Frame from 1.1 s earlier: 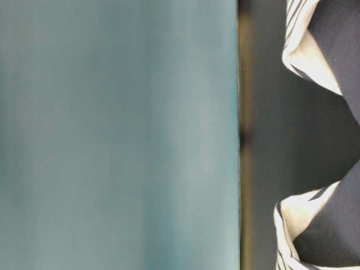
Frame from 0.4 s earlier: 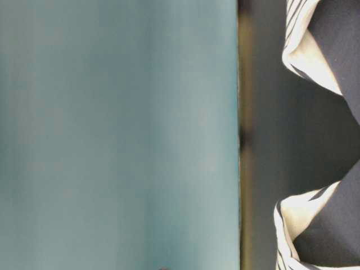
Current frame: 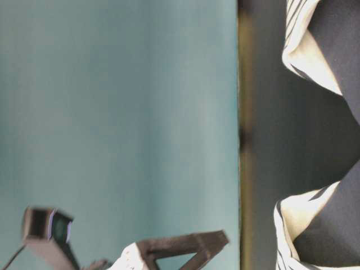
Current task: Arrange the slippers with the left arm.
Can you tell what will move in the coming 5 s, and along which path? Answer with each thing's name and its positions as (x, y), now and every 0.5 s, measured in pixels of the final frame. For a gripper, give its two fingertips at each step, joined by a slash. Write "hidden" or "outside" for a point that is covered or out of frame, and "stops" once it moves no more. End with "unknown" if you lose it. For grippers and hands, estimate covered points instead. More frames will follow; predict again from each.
navy slipper with striped strap: (325, 229) (325, 229) (325, 229) (306, 236) (268, 194) (324, 198) (325, 192) (324, 192) stops
black robot gripper: (227, 237)/(208, 252) (290, 237)/(270, 245) (306, 233)/(289, 239) (276, 232)/(265, 233) (246, 178)/(237, 179) (294, 178)/(283, 178) (300, 174)/(289, 174) (300, 176)/(288, 175) (301, 177)/(287, 175) (305, 174)/(281, 166) (287, 142)/(253, 127)

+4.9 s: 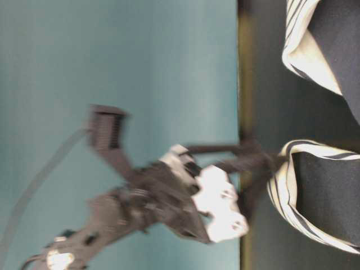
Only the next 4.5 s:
navy slipper with striped strap: (330, 45) (330, 45) (330, 45) (312, 47) (255, 65) (256, 94) (291, 94) (312, 90) (321, 91) (324, 92)
black robot gripper: (286, 159)/(256, 146) (289, 71)/(242, 52) (310, 30)/(280, 21) (300, 10)/(289, 10) (240, 45)/(231, 47) (242, 90)/(233, 93) (270, 94)/(261, 97) (285, 89)/(274, 93) (292, 89)/(281, 93) (302, 87)/(283, 91)

